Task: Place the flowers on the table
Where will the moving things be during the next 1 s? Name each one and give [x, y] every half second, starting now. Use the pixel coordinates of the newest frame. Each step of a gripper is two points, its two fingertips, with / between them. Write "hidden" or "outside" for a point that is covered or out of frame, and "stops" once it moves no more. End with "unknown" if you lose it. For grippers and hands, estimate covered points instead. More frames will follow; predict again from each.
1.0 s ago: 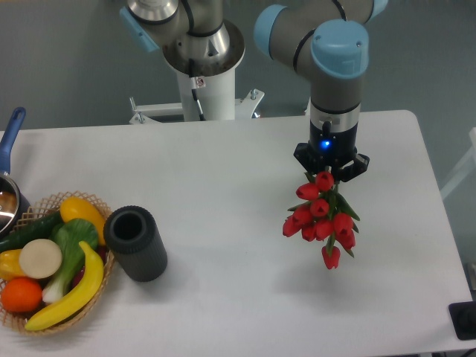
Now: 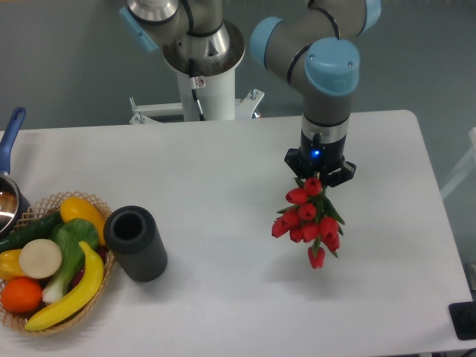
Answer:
bouquet of red tulips: [309, 218] [291, 225] [264, 223]
black robot gripper: [313, 187]/[324, 190] [299, 193]/[314, 199] [286, 185]/[331, 199]

